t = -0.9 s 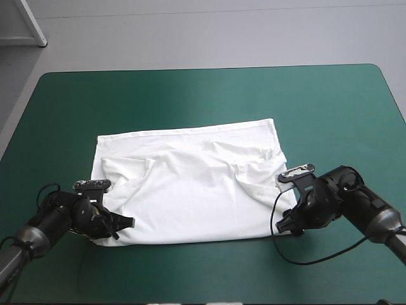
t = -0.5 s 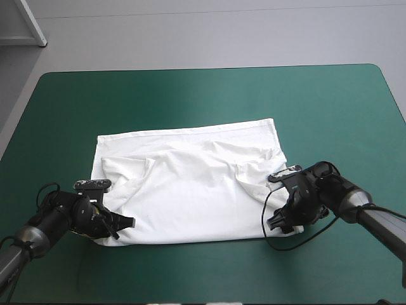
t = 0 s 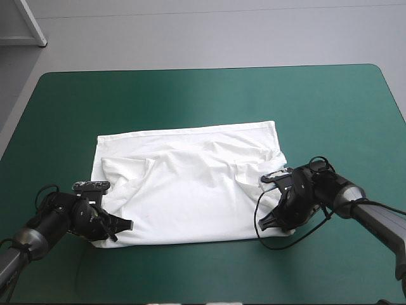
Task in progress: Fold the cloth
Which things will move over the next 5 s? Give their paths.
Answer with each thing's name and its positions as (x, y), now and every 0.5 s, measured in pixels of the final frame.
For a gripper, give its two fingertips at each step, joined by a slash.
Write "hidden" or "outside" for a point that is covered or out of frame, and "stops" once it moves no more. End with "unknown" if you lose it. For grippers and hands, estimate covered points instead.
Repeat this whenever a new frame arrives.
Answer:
white cloth: (192, 185) (182, 168) (177, 155) (179, 149) (181, 147) (183, 146) (185, 144) (184, 144) (182, 143) (178, 141) (173, 142)
left gripper: (98, 240)/(93, 241) (92, 196)/(88, 197) (92, 153)/(87, 154) (103, 129)/(96, 130) (125, 131)/(118, 132) (152, 142)/(146, 145) (179, 153)/(174, 157) (180, 154)/(176, 158) (180, 154)/(176, 158) (186, 153)/(182, 157) (195, 157)/(191, 161)
right gripper: (284, 231)/(289, 229) (274, 183)/(279, 182) (258, 139)/(263, 138) (246, 117)/(254, 116) (250, 117)/(262, 117) (261, 123)/(278, 125) (272, 129)/(295, 133) (255, 138)/(276, 140) (247, 139)/(259, 140) (237, 117)/(243, 118) (218, 105)/(223, 106)

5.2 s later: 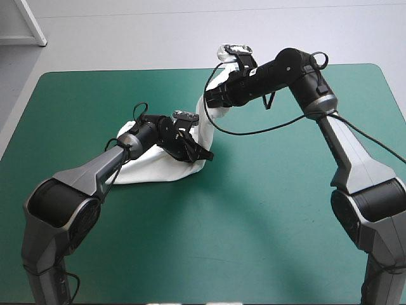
white cloth: (172, 144) (168, 144) (156, 145) (150, 152) (145, 155) (144, 155) (157, 152) (174, 149) (256, 146) (318, 146) (328, 148)
left gripper: (199, 159)/(194, 163) (137, 139)/(132, 142) (92, 151)/(87, 155) (86, 157)/(82, 161) (83, 165)/(79, 169) (82, 166)/(78, 170) (83, 166)/(78, 170) (83, 166)/(79, 170) (86, 166)/(81, 170) (88, 166)/(83, 170) (92, 159)/(87, 163)
right gripper: (210, 105)/(215, 107) (204, 105)/(209, 107) (159, 118)/(163, 120) (121, 138)/(135, 141) (151, 121)/(165, 123) (173, 139)/(185, 137) (189, 145)/(199, 142) (205, 146)/(211, 145) (291, 150)/(296, 149) (354, 154)/(369, 154) (377, 140)/(395, 142)

